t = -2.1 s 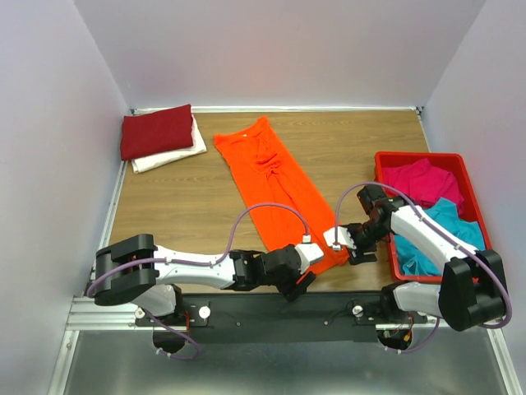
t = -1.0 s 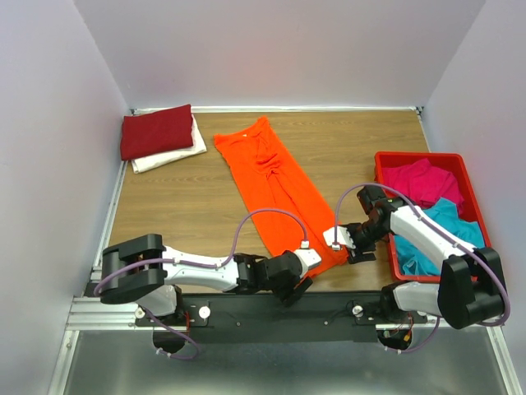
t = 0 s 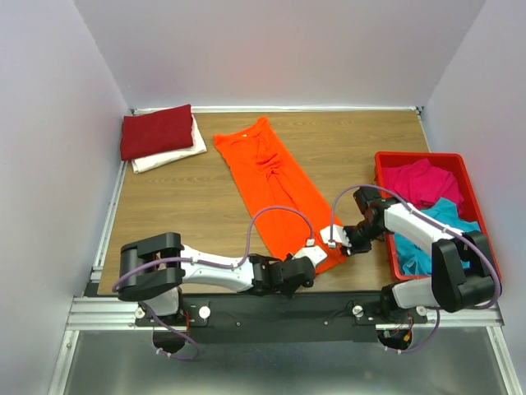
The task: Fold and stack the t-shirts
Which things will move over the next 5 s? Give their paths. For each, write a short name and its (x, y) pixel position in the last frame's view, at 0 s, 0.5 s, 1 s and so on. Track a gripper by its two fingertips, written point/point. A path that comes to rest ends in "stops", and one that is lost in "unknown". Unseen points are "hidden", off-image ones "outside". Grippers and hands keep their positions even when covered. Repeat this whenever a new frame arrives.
orange t-shirt: (281, 196) (281, 196) (281, 196) (281, 196) (280, 197) (278, 193) (274, 184) (271, 178) (270, 174) (268, 170) (267, 169)
robot's left gripper: (293, 281)/(296, 285) (288, 283)/(296, 293) (290, 280)/(300, 290) (298, 286)/(300, 288) (295, 284)/(295, 284) (290, 257)/(290, 257) (268, 209)/(268, 209) (249, 195)/(249, 195) (247, 186)/(247, 186) (243, 183)/(243, 183) (216, 155)/(231, 155)
robot's right gripper: (347, 255)/(345, 249) (346, 254)/(344, 249) (346, 254)/(344, 249) (346, 254)/(344, 249) (346, 253)/(346, 253) (338, 233)/(338, 233) (310, 186)/(310, 186) (291, 164)/(291, 164) (289, 161)/(289, 161) (286, 155)/(286, 155) (278, 139)/(291, 129)

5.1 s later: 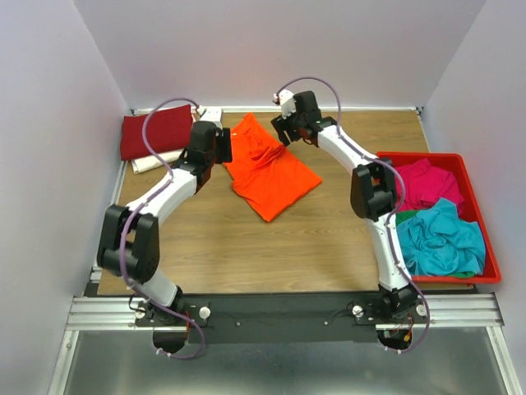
orange t-shirt: (267, 169) (269, 170) (281, 184) (291, 194) (290, 194) (289, 194) (289, 193) (293, 194) (293, 189) (293, 187) (295, 184)
robot's left gripper: (213, 147)/(229, 148) (236, 169)/(251, 180) (223, 156)/(246, 176) (271, 205)/(278, 233) (274, 231)/(271, 255) (259, 222)/(259, 242) (265, 230)/(264, 237) (266, 227)/(266, 227) (270, 201)/(270, 201) (267, 201)/(267, 201) (263, 184)/(263, 184)
robot's right gripper: (280, 139)/(294, 128) (305, 175)/(317, 167) (312, 190)/(312, 190) (327, 229)/(334, 223) (330, 252)/(329, 227) (318, 246)/(315, 224) (317, 234)/(317, 228) (321, 235)/(321, 235) (317, 201)/(317, 201) (319, 202)/(319, 202) (325, 183)/(325, 183)

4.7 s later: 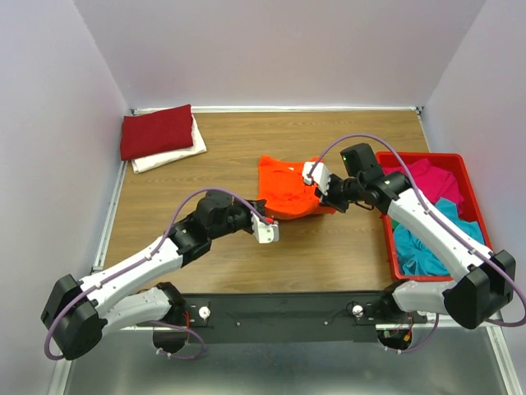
orange t-shirt: (293, 188) (295, 183) (297, 177) (298, 173) (298, 173) (298, 173) (301, 173) (300, 174) (293, 177) (281, 180) (263, 178)
robot's left gripper: (266, 202)/(266, 202) (266, 173)/(266, 173) (272, 150)/(272, 150) (256, 116)/(272, 131) (244, 165)/(261, 166) (254, 175)/(271, 172) (273, 175)/(281, 172) (279, 174)/(279, 174) (270, 176)/(270, 176) (252, 179)/(252, 179) (238, 174)/(238, 174)
robot's right gripper: (321, 202)/(321, 202) (327, 173)/(327, 173) (321, 152)/(321, 152) (318, 151)/(338, 140) (329, 168)/(344, 157) (327, 180)/(341, 170) (330, 179)/(343, 169) (337, 176)/(350, 167) (339, 188)/(352, 175) stops

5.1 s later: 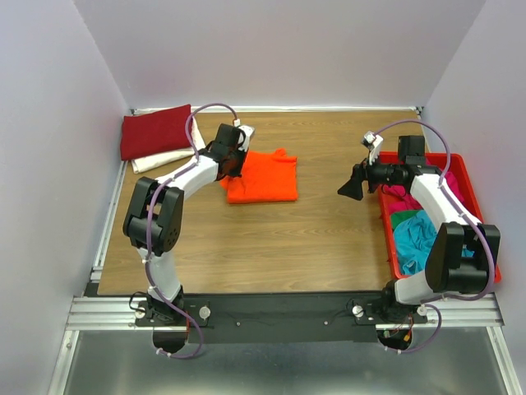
orange t-shirt: (260, 177) (246, 164) (231, 150) (212, 134) (196, 115) (184, 100) (177, 107) (173, 118) (165, 125) stops
robot's left gripper: (236, 170)/(236, 170) (224, 149)/(224, 149) (209, 132)/(209, 132) (191, 110)/(191, 110) (184, 96)/(184, 96) (170, 82)/(170, 82) (162, 89)/(162, 89) (143, 102)/(143, 102) (124, 127)/(135, 125) (112, 88)/(125, 85) (148, 121)/(177, 121)
robot's right gripper: (339, 190)/(350, 178) (338, 191)/(349, 178) (338, 192)/(349, 180) (338, 193)/(348, 181) (337, 193)/(348, 182) (337, 194)/(348, 182) (337, 194)/(348, 183) (337, 195)/(347, 184) (337, 196)/(347, 185) (337, 196)/(347, 185) (349, 189)/(365, 175)

